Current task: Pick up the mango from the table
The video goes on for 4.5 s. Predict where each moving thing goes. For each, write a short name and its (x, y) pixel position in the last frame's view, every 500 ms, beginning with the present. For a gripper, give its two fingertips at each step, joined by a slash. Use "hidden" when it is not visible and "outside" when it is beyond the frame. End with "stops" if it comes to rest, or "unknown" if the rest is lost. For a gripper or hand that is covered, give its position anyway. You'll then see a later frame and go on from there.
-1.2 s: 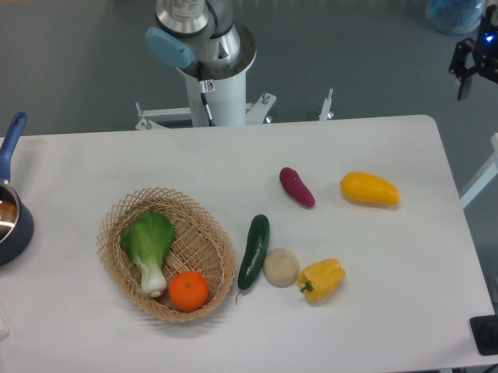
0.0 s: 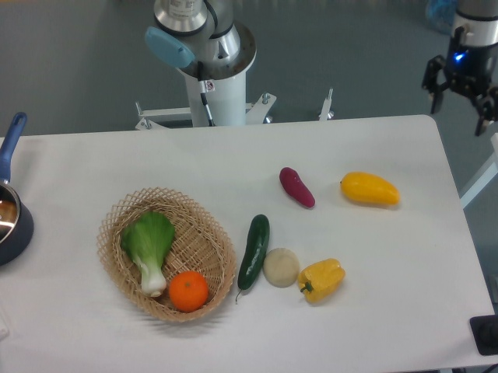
yellow mango: (370, 189) (370, 189) (370, 189) (370, 189) (370, 189) (370, 189) (371, 188) (381, 191) (405, 206) (428, 220)
gripper: (480, 130)/(438, 111) (432, 152)/(397, 130) (402, 177)/(383, 149) (388, 190)/(373, 160) (379, 199)/(365, 168) (374, 199)/(362, 167) (372, 198)/(359, 168) (371, 192)/(365, 181) (385, 213)/(376, 206) (434, 226)/(418, 221)

